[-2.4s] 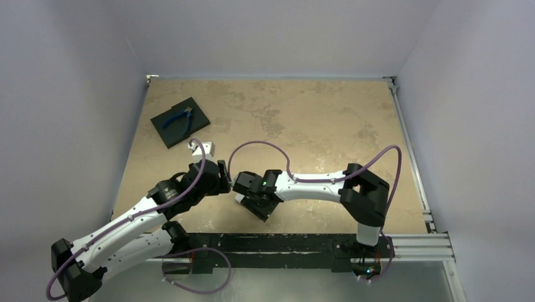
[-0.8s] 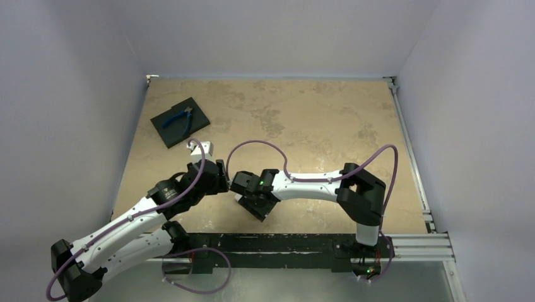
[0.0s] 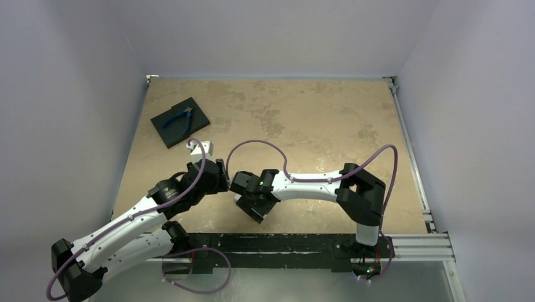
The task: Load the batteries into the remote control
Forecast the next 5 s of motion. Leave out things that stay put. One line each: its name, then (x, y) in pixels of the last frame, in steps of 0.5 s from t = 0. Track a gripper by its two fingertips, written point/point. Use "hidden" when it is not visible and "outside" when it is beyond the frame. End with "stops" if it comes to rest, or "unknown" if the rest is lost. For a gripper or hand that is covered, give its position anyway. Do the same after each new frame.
white remote control: (252, 203) (252, 203) (252, 203) (252, 203) (252, 203) (252, 203) (254, 205) (259, 207) (262, 208) stops
robot's left gripper: (214, 181)/(228, 180) (222, 177)/(236, 176) (229, 187)/(243, 187) (233, 193)/(247, 192) (237, 193)/(251, 193) (238, 193)/(251, 193) (240, 197)/(253, 197) (242, 202)/(254, 202) (244, 206)/(254, 206) stops
robot's right gripper: (259, 219)/(270, 205) (264, 217)/(276, 202) (261, 202)/(275, 192) (265, 203)/(279, 196) (263, 207)/(276, 201) (262, 208)/(275, 202) (262, 209)/(275, 202) (267, 207)/(278, 203) (275, 206)/(282, 205) stops

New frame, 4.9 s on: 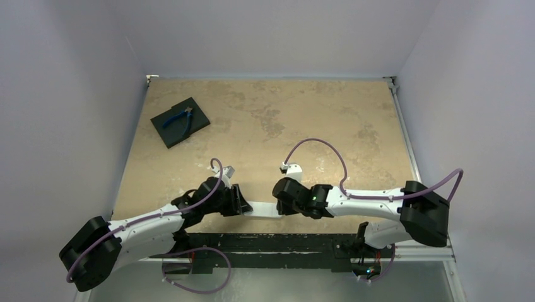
robot's left gripper: (246, 209)/(252, 209) (247, 210)/(252, 209) (247, 210)/(251, 209) (247, 209)/(252, 209) (247, 209)/(252, 208) (244, 206)/(251, 205) (235, 203)/(244, 203) (230, 193)/(241, 192) (221, 188)/(237, 186) stops
robot's right gripper: (278, 207)/(284, 206) (278, 207)/(283, 207) (279, 208)/(282, 207) (278, 209)/(281, 208) (278, 209)/(281, 208) (275, 209)/(283, 207) (272, 205)/(288, 199) (263, 211)/(281, 196) (261, 218)/(275, 199) (262, 219)/(275, 201) (264, 218)/(274, 204)

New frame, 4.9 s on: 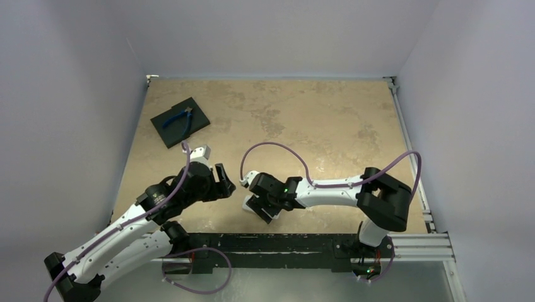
white remote control: (261, 208) (263, 213) (262, 214) (267, 193) (264, 185) (261, 190) (259, 189) (258, 187) (258, 184) (259, 181) (259, 187)
robot's left gripper: (218, 190)/(234, 187) (222, 194)/(237, 191) (233, 195)/(249, 193) (240, 188)/(253, 185) (250, 184)/(259, 182) (255, 178)/(259, 178) (256, 177)/(258, 178) (256, 177)/(257, 178) (256, 176)/(257, 177) (255, 172)/(260, 172) (255, 178)/(265, 177)
robot's right gripper: (263, 217)/(274, 204) (265, 222)/(276, 211) (264, 224)/(276, 214) (268, 201)/(279, 196) (265, 195)/(274, 191) (263, 199)/(267, 197) (261, 198)/(264, 196) (260, 196)/(262, 195) (262, 196)/(264, 194) (267, 193)/(277, 186) (282, 182)/(301, 175)

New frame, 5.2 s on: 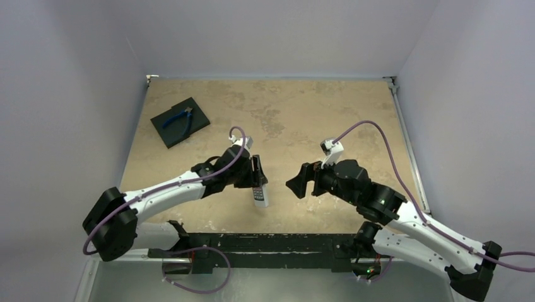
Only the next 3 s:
robot's left gripper: (255, 181)/(266, 181) (260, 179)/(272, 179) (260, 182)/(272, 181) (260, 182)/(273, 181) (260, 182)/(278, 181) (258, 175)/(280, 173) (242, 165)/(266, 166)
robot's right gripper: (287, 182)/(306, 175) (291, 183)/(312, 176) (290, 183)/(311, 177) (290, 184)/(310, 178) (290, 184)/(311, 178) (292, 181)/(314, 174) (299, 176)/(321, 172)

